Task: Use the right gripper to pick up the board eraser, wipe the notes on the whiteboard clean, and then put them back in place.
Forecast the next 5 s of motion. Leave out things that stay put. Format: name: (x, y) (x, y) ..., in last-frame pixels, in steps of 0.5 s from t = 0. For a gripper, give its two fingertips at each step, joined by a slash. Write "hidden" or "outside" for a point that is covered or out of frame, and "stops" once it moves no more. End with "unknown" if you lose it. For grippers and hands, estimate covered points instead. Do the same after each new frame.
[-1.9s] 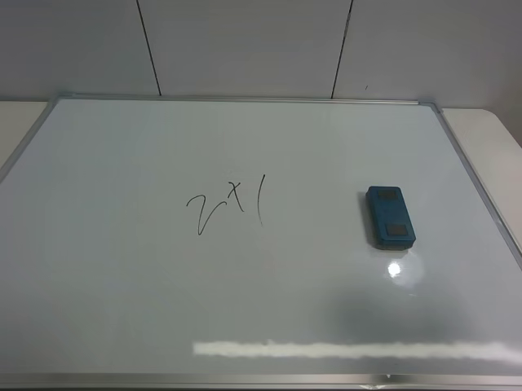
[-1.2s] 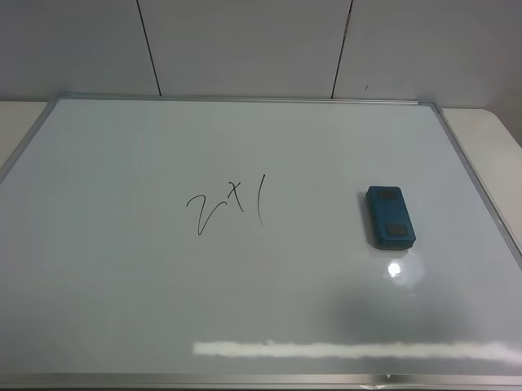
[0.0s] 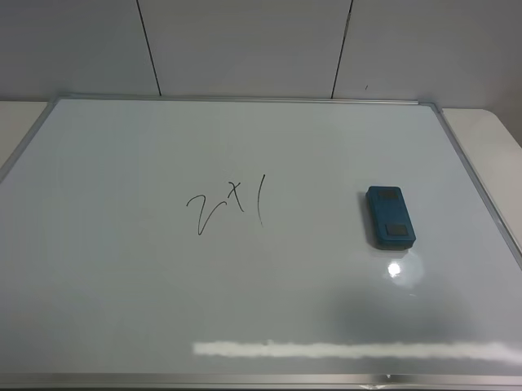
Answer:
black robot gripper: outside outside outside (460, 204)/(520, 227) (445, 214)/(520, 238) (400, 198)/(473, 215) (382, 209)/(449, 217) (375, 213)/(440, 217) (369, 211)/(433, 215) (360, 207)/(423, 210) (360, 215)/(423, 217)

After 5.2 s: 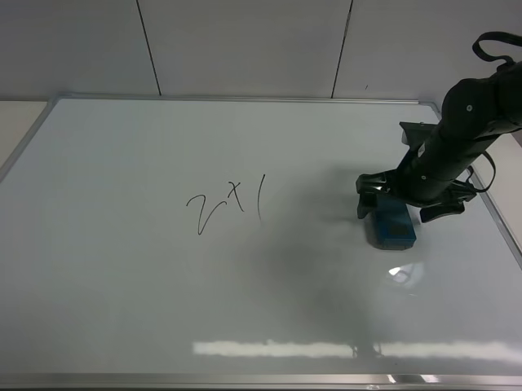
blue board eraser: (391, 218) (395, 221) (395, 221) (373, 189) (321, 152) (297, 157) (288, 175) (268, 183) (220, 208) (186, 231) (196, 210)
black robot gripper: (360, 218)/(423, 220) (377, 223)/(411, 222) (376, 225)/(411, 222) (355, 195)/(391, 185) (305, 159)/(338, 143) (283, 166)/(313, 148) (276, 185)/(303, 165) (256, 194)/(282, 173) (205, 222)/(233, 197) (170, 248)/(199, 220) (179, 229)/(209, 197)

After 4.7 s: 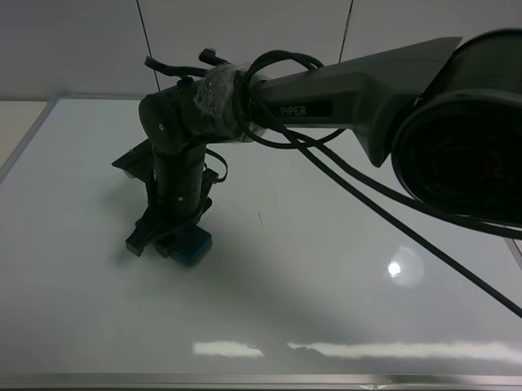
blue board eraser: (181, 236) (205, 195) (207, 176) (210, 190) (202, 197) (182, 214) (153, 244) (155, 247) (161, 242) (176, 238) (193, 235)
black robot gripper: (164, 254)/(194, 226) (187, 214)/(218, 181) (192, 192)/(220, 164) (196, 205)/(223, 181) (189, 212)/(215, 188) (168, 230)/(195, 204) (137, 263)/(166, 232) (139, 265)/(171, 236) (144, 257)/(179, 233) (160, 252)/(195, 229) (177, 247)/(212, 226)

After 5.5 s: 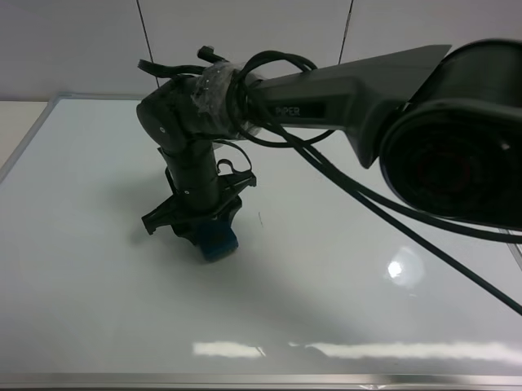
blue board eraser: (210, 231) (268, 221) (327, 210) (373, 180) (386, 176) (379, 190) (368, 201) (354, 204) (365, 208) (369, 209) (369, 209)
black robot gripper: (194, 243)/(228, 222) (251, 230)/(287, 214) (308, 218)/(346, 206) (351, 185)/(392, 177) (365, 180)/(405, 175) (360, 193)/(399, 191) (349, 203)/(388, 202) (335, 206)/(373, 204) (340, 212)/(384, 210) (379, 173)/(434, 174) (426, 120)/(494, 125)

